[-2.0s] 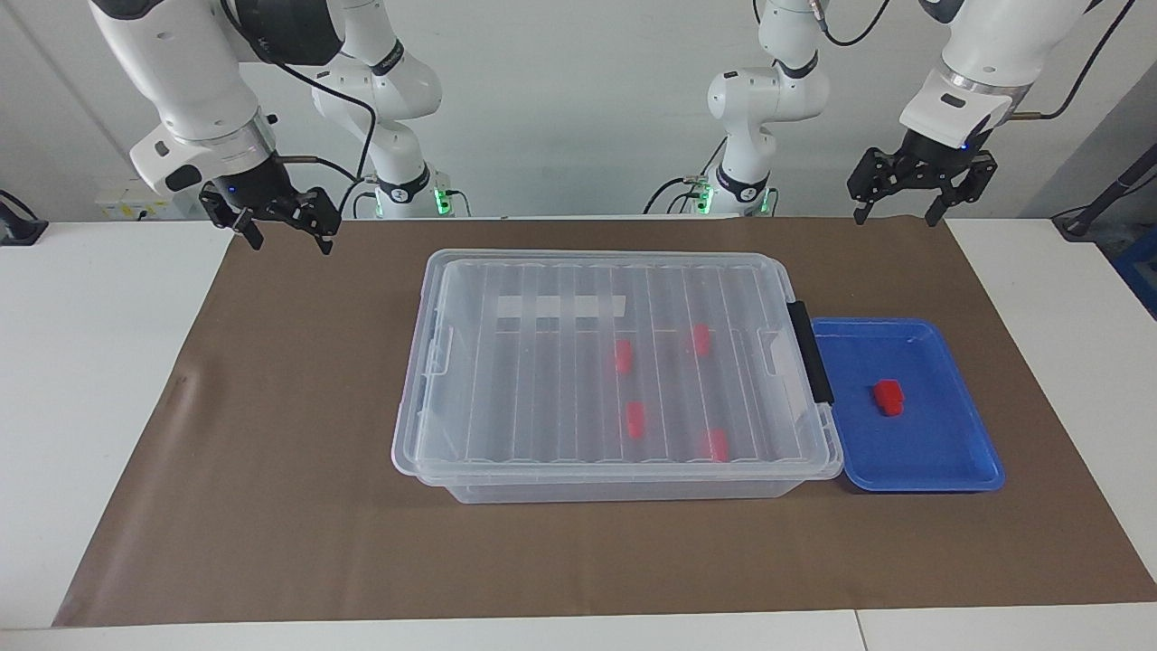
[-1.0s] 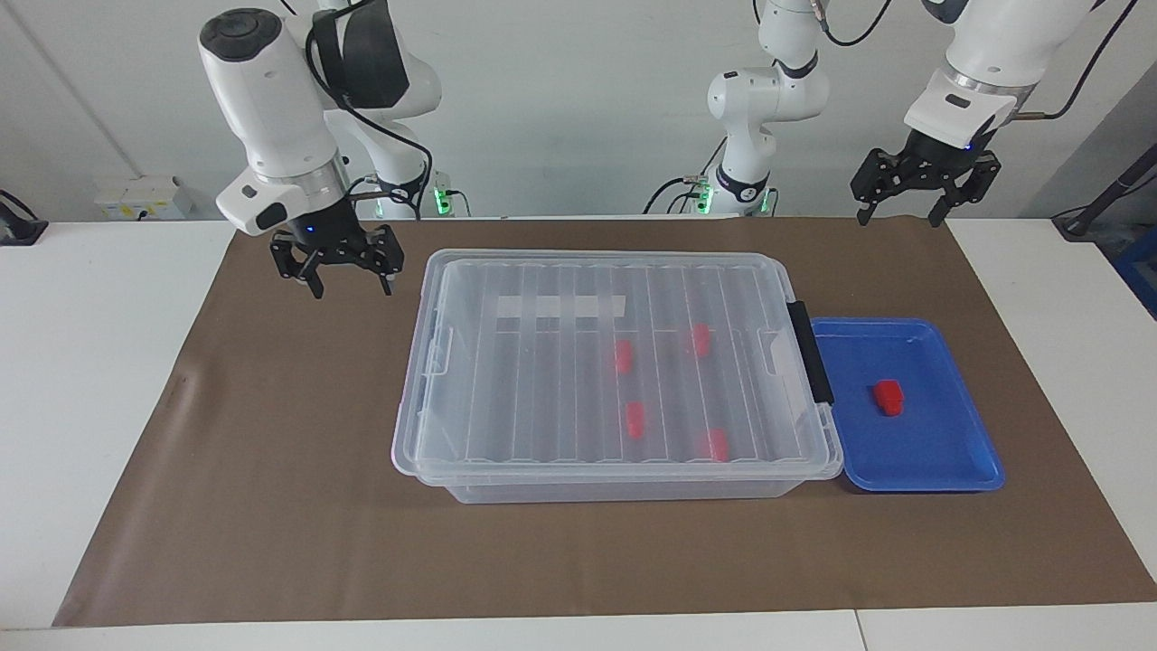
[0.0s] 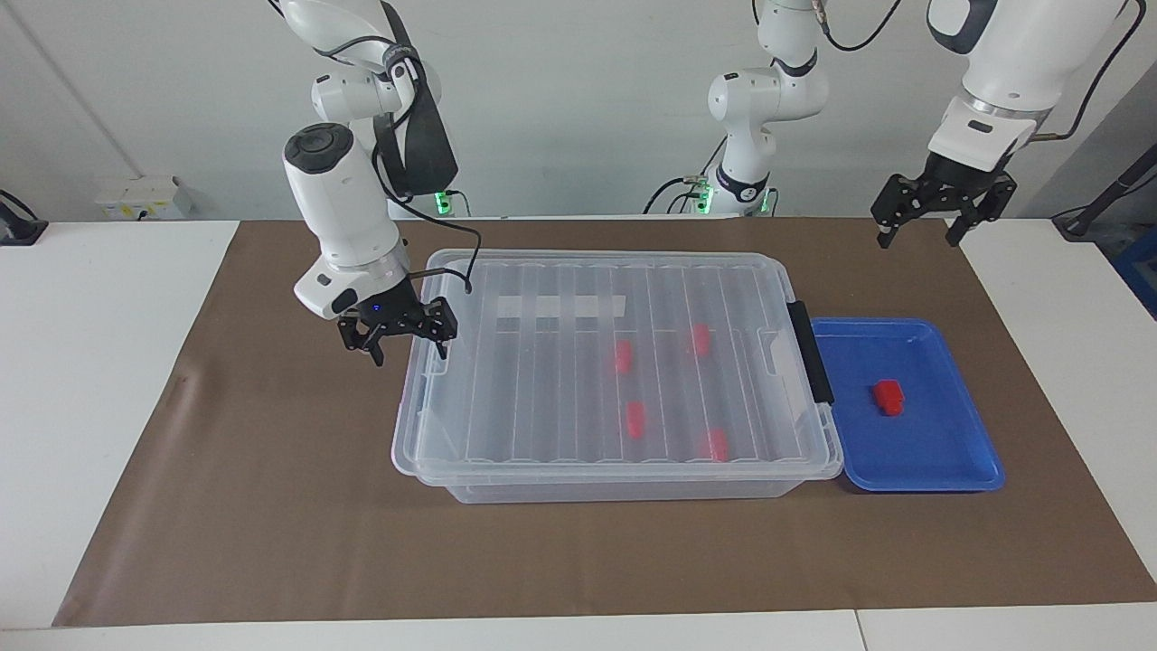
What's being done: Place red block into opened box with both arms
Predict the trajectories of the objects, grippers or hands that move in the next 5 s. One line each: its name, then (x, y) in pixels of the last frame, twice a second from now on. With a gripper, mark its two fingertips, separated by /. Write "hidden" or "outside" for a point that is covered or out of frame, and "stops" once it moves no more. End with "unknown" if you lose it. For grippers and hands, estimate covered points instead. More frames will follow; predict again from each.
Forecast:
clear plastic box lid: (609, 362) (609, 362) (598, 362) (568, 362) (534, 361) (510, 359) (494, 358) (483, 358) (468, 358) stops
red block: (888, 396) (888, 396) (888, 396) (888, 396) (889, 396) (888, 397) (892, 391) (897, 363) (870, 324) (778, 345) (746, 375)
robot's left gripper: (904, 255)/(967, 252) (893, 339)/(950, 337) (894, 363)/(946, 363) (880, 381)/(929, 379) (872, 393)/(917, 387) (880, 396)/(902, 393) (877, 393)/(894, 389) (904, 340)/(921, 334) (852, 322)/(865, 313) (759, 347)/(770, 338) (733, 378)/(745, 369)
robot's right gripper: (382, 366)/(441, 361) (368, 373)/(427, 369) (348, 375)/(410, 371) (319, 373)/(381, 373) (288, 368)/(351, 371) (261, 361)/(325, 366) (243, 357)/(308, 363) (228, 355)/(293, 361) (216, 352)/(283, 359) (207, 346)/(276, 355) (210, 323)/(279, 333)

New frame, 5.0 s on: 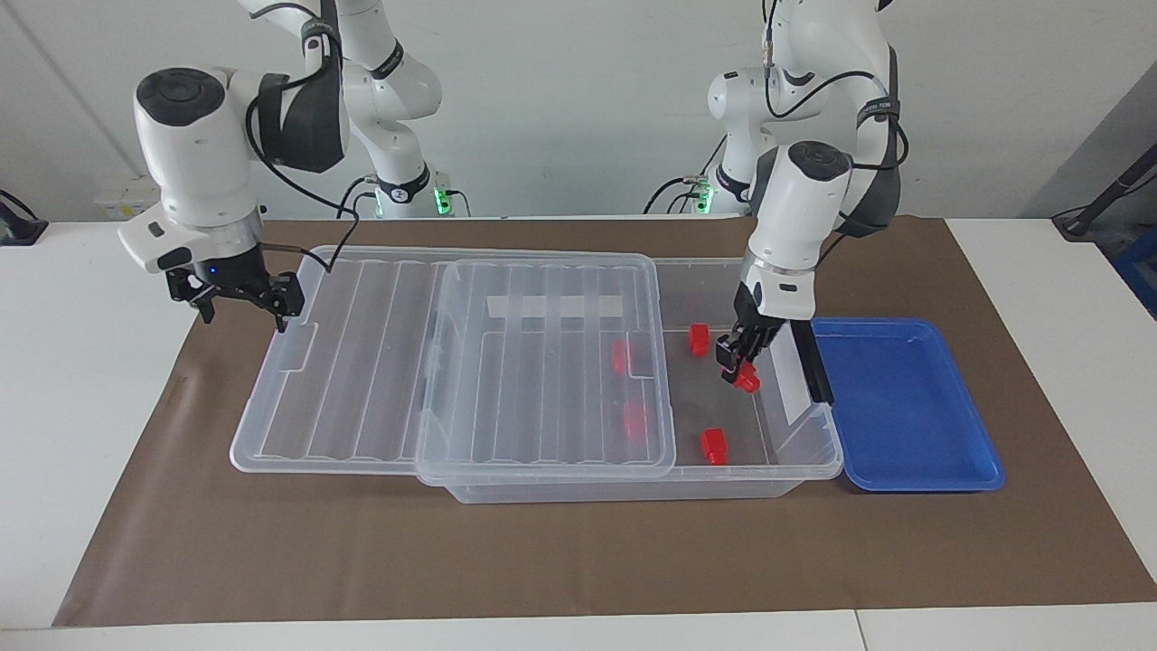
red block: (745, 376) (722, 391) (717, 400) stops
robot's left gripper: (732, 379)/(744, 370) (711, 398)/(726, 391) (707, 405)/(722, 398) (698, 406)/(731, 391) (704, 393)/(745, 370) (729, 364)/(762, 331) (846, 303)/(888, 274) (915, 250)/(968, 230) (874, 250)/(933, 236) stops
robot's right gripper: (212, 320)/(280, 329) (233, 252)/(299, 257) (235, 239)/(300, 246) (236, 239)/(301, 246) (237, 239)/(302, 246) (244, 240)/(308, 245) (244, 240)/(308, 245) (252, 244)/(302, 248) (256, 272)/(257, 272) (202, 321)/(203, 321) (232, 366)/(232, 366)

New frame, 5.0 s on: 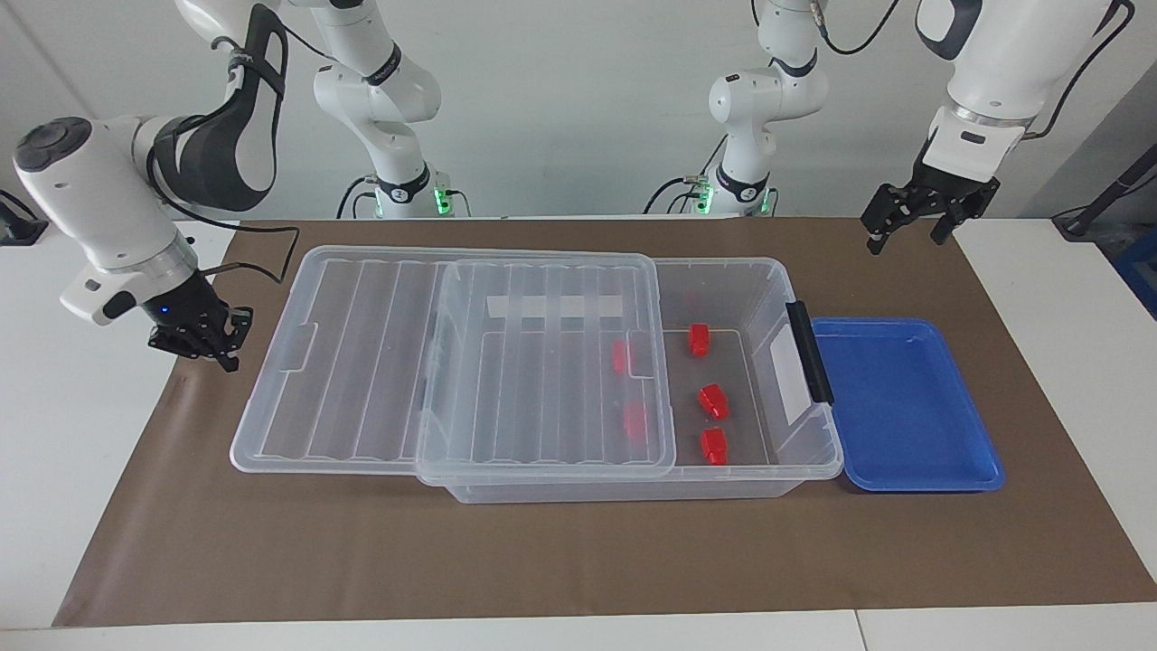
clear plastic box lid: (463, 358) (468, 358) (515, 360) (543, 360) (575, 361) (590, 362) stops
robot's right gripper: (233, 366)/(234, 366) (266, 370)/(266, 370) (310, 372)/(310, 372) (351, 372)/(351, 372) (379, 370)/(379, 370) (395, 368)/(395, 368) (395, 368)/(396, 368) (366, 364)/(367, 364) (339, 350)/(340, 350) (373, 367)/(373, 367) (394, 364)/(395, 364)

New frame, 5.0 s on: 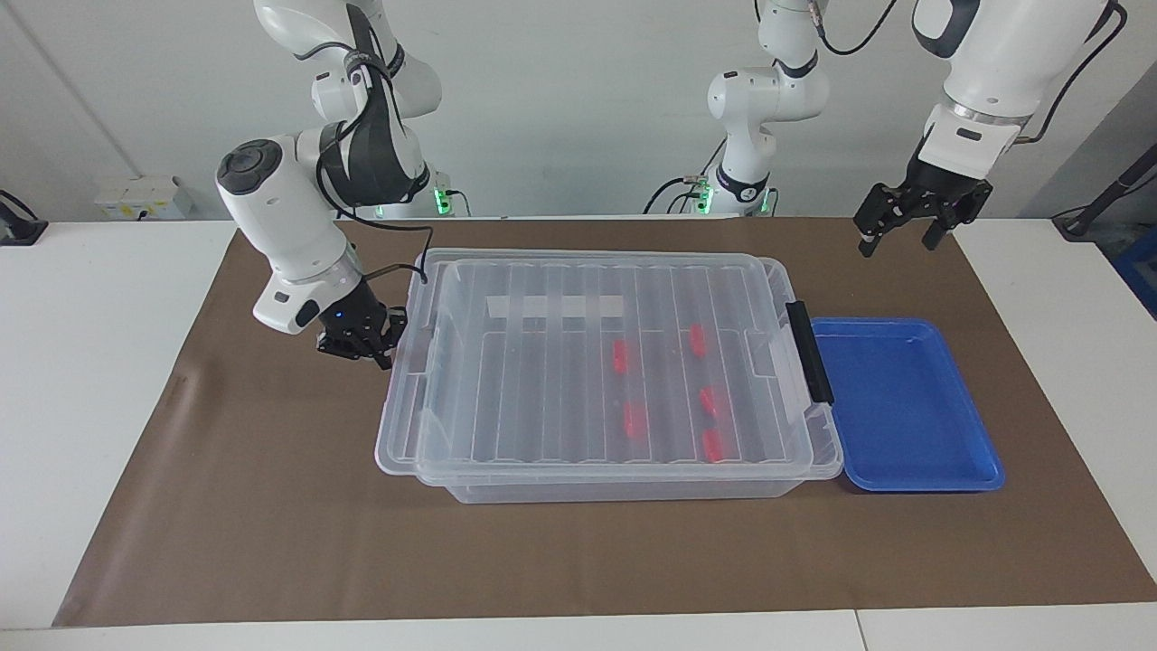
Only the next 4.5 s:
robot's right gripper: (393, 364)/(393, 364) (403, 362)/(404, 362) (407, 362)/(408, 362) (367, 363)/(372, 361) (269, 305)/(324, 307) (229, 243)/(296, 251) (238, 241)/(304, 249) (247, 240)/(312, 246) stops

